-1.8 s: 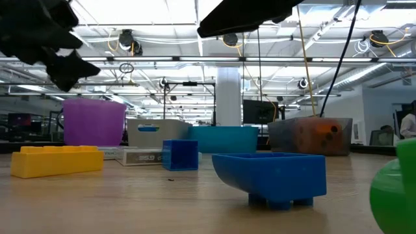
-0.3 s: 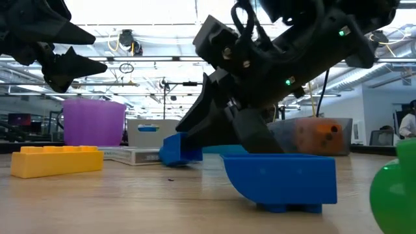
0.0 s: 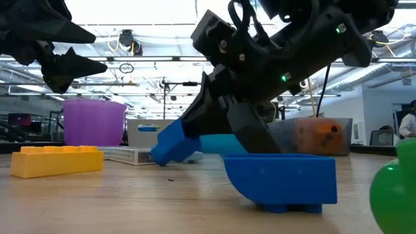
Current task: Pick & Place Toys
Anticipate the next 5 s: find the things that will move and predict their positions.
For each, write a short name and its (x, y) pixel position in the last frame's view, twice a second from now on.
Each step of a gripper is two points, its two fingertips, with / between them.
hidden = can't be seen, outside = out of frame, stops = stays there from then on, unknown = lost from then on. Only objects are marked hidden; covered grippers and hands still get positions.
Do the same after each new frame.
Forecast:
small blue block: (176, 143) (164, 86) (153, 30) (157, 20) (160, 18) (164, 15) (170, 53) (171, 95) hidden hidden hidden
robot's left gripper: (106, 67)/(94, 39) (132, 57)/(125, 27) (165, 26)/outside (180, 32)/outside (178, 28)/outside (177, 23)/outside (187, 60)/(189, 50) (170, 92)/(176, 90) (166, 119)/(174, 117) (168, 109)/(177, 104) (162, 38)/(164, 26)
robot's right gripper: (174, 133)/(174, 131) (162, 64)/(163, 63) (158, 22)/(158, 21) (164, 10)/(164, 10) (167, 6)/(167, 6) (179, 10)/(182, 3) outside (206, 12)/outside (202, 11)/outside (204, 15)/(207, 2) (204, 17)/(209, 6)

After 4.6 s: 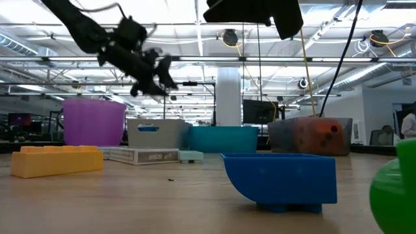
robot's left gripper: (170, 97)/(178, 91) (154, 24)/(154, 10) outside (126, 33)/(114, 14) (85, 67)/(59, 41) outside outside outside outside outside outside
robot's right gripper: (204, 16)/(208, 4) (204, 17)/(209, 6) (196, 27)/(201, 19) (193, 68)/(197, 62) (193, 62)/(198, 58) (194, 64)/(198, 58) stops

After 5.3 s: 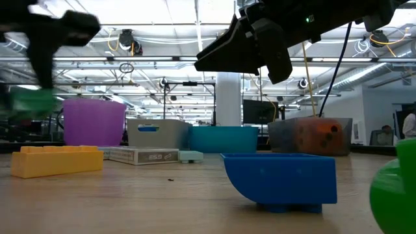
dark green block: (31, 104) (75, 107) (119, 110) (163, 112) hidden hidden hidden hidden hidden hidden hidden
robot's left gripper: (44, 107)/(8, 112) (147, 68)/(141, 72) (160, 91)/(160, 94) (165, 110)/(167, 114) (163, 108)/(166, 114) (171, 78)/(176, 82) (178, 102)/(180, 98) (191, 64)/(192, 51) (182, 46)/(175, 30) (163, 1)/outside (168, 2)/outside
robot's right gripper: (194, 65)/(197, 57) (194, 65)/(197, 57) (194, 65)/(197, 57) (194, 65)/(198, 58) (196, 69)/(199, 62) (197, 71)/(200, 64) (196, 70)/(200, 65) (195, 65)/(200, 62) (192, 51)/(189, 54) (270, 35)/(240, 56) (274, 93)/(236, 111)

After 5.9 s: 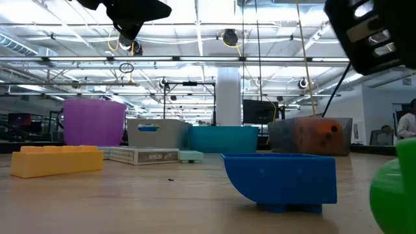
rounded green block: (400, 192) (398, 194) (389, 196) (401, 158) (364, 75) hidden (251, 1) hidden hidden hidden hidden
robot's left gripper: (170, 11)/outside (169, 12)/outside (170, 11)/outside (170, 11)/outside outside (213, 24)/outside (244, 16)/outside outside outside outside outside
robot's right gripper: outside outside/(394, 131) outside/(374, 173) (412, 191)/(379, 179) (274, 68)/(269, 65) outside outside outside outside outside outside

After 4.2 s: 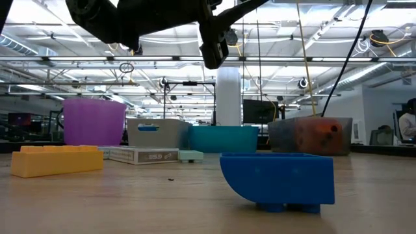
rounded green block: hidden hidden hidden (178, 67) (163, 101) (169, 112) (175, 120) stops
robot's left gripper: outside outside outside (180, 77)/(187, 72) (164, 110)/(172, 108) (169, 113)/(177, 109) (172, 106)/(184, 100) (180, 59)/(184, 45) (195, 31)/(193, 9) (209, 18)/outside (211, 15)/outside
robot's right gripper: outside outside outside (305, 26)/(294, 27) (302, 57)/(289, 57) (301, 54)/(289, 55) (305, 54)/(291, 56) (297, 57)/(286, 60) (289, 50)/(280, 55) (265, 66)/(263, 70) (253, 62)/(254, 64)

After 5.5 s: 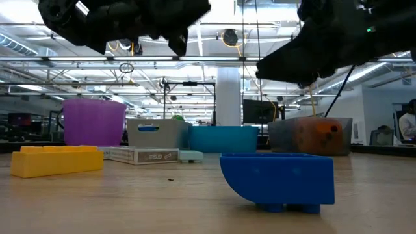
flat white box: (144, 155) (144, 155) (144, 155) (144, 155) (144, 155) (144, 155) (144, 155) (144, 155) (148, 155) (155, 155) (165, 154)
small mint green toy: (190, 157) (190, 157) (190, 157) (190, 157) (190, 157) (190, 157) (190, 157) (191, 157) (196, 156) (205, 156) (213, 155)
robot's left gripper: (209, 7)/(207, 3) outside (149, 105)/(145, 105) (116, 124)/(113, 125) (120, 132)/(112, 131) (165, 98)/(144, 97) (174, 92)/(159, 85) (164, 109)/(136, 120) (162, 132)/(127, 147) (171, 149)/(138, 161) (183, 143)/(159, 153)
robot's right gripper: (254, 67)/(255, 73) (284, 31)/(272, 48) (269, 42)/(262, 56) (265, 47)/(259, 59) (265, 46)/(258, 58) (265, 48)/(259, 59) (265, 48)/(259, 60) (266, 50)/(259, 61) (267, 54)/(260, 64) (268, 57)/(261, 67) (273, 52)/(263, 64)

